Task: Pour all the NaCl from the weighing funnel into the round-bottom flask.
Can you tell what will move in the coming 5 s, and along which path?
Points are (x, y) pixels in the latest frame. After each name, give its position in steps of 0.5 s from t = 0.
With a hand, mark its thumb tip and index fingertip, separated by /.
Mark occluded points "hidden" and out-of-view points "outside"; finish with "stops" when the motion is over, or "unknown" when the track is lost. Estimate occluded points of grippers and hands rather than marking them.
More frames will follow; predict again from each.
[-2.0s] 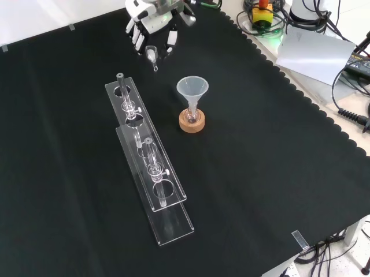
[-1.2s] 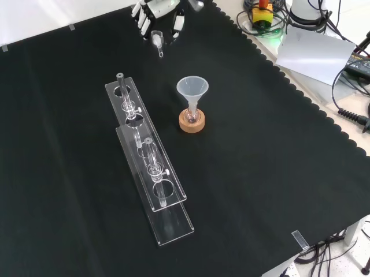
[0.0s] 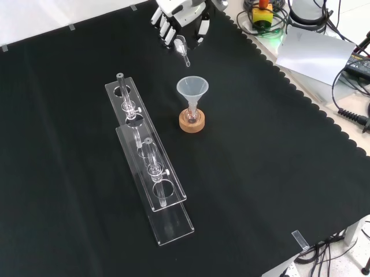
glass weighing funnel: (182, 49) (185, 54) (186, 58) (188, 60) (189, 62) (187, 62) (187, 63) stops
white NaCl powder: (181, 48) (183, 52) (184, 55) (185, 58) (187, 60) (185, 60) (185, 61) (187, 64) (188, 69) (191, 85) (192, 113)
five-fingered robot hand: (191, 47)/(172, 48) (194, 51)/(174, 54) (195, 54)/(175, 58) (196, 55)/(177, 60) (197, 56)/(179, 62) (195, 56)/(177, 62) (194, 57)/(176, 63) (195, 59)/(178, 66) stops

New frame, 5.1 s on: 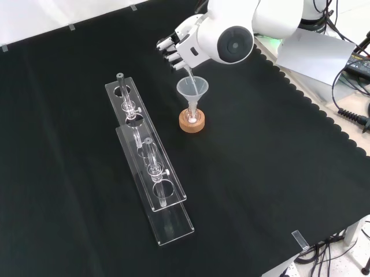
glass weighing funnel: (187, 66) (188, 67) (189, 69) (190, 70) (191, 73) (191, 73) (191, 74) (190, 74) (192, 76) (192, 76) (191, 73)
five-fingered robot hand: (194, 59)/(176, 68) (194, 59)/(177, 69) (194, 61)/(178, 72) (195, 62)/(179, 74) (195, 63)/(180, 76) (195, 64)/(180, 77) (195, 65)/(180, 77) (195, 65)/(180, 78) (196, 67)/(181, 80) (196, 67)/(182, 80) (195, 64)/(181, 77)

